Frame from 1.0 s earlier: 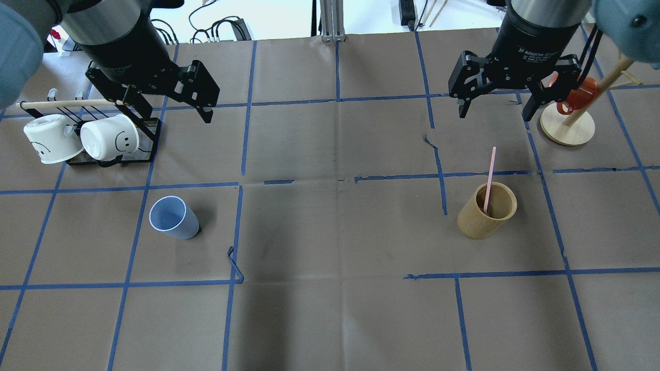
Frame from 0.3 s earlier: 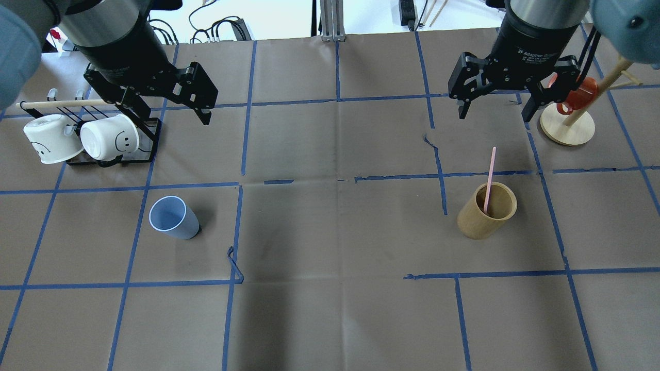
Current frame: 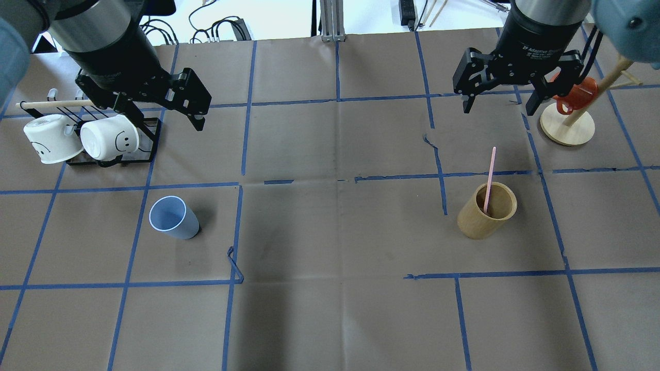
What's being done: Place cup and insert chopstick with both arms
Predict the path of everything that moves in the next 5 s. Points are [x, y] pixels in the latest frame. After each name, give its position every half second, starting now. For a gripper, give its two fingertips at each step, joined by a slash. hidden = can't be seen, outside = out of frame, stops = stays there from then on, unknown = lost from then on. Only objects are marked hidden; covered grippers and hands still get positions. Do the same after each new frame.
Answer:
light blue cup: [174, 217] [174, 217] [174, 217] [175, 218] [178, 219] [207, 194] [296, 172] [331, 168] [339, 169] stops
pink chopstick: [489, 187] [489, 187] [489, 187] [489, 187] [489, 187] [483, 189] [494, 177] [512, 144] [522, 127] [508, 130] [479, 132]
robot's left gripper: [144, 123]/[199, 126] [137, 163]/[187, 165] [157, 200]/[198, 203] [173, 218]/[206, 221] [190, 219]/[195, 219] [217, 189]/[219, 189] [306, 164]/[308, 163] [345, 162]/[347, 161] [339, 158]/[354, 155] [276, 126]/[320, 121] [191, 123]/[242, 122]
robot's right gripper: [469, 110]/[527, 112] [504, 103]/[561, 105] [490, 123]/[540, 125] [467, 150]/[513, 151] [468, 157]/[513, 157] [488, 156]/[491, 156] [502, 136]/[505, 136] [524, 95]/[527, 95] [538, 70]/[542, 70] [527, 74]/[531, 74] [491, 78]/[494, 78]

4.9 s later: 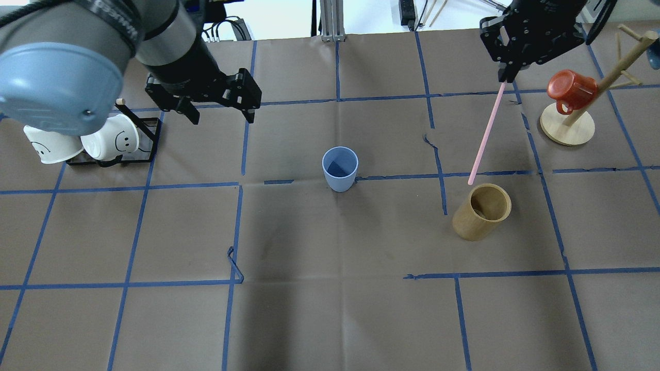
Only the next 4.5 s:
pink chopstick: [488, 132] [434, 130] [381, 127] [343, 125] [345, 126] [344, 133] [342, 140] stops
robot's left gripper: [202, 121]/[252, 119] [167, 130]/[221, 130] [157, 130]/[212, 131] [156, 132]/[211, 132] [156, 132]/[211, 132] [156, 132]/[211, 133] [156, 136]/[211, 136] stops
robot's right gripper: [502, 78]/[506, 78] [414, 88]/[418, 88] [354, 94]/[357, 95] [351, 83]/[354, 83] [350, 88]/[353, 89] [349, 101]/[352, 101] [340, 100]/[352, 102] [338, 72]/[383, 78] [404, 72]/[458, 72] [452, 101]/[508, 103]

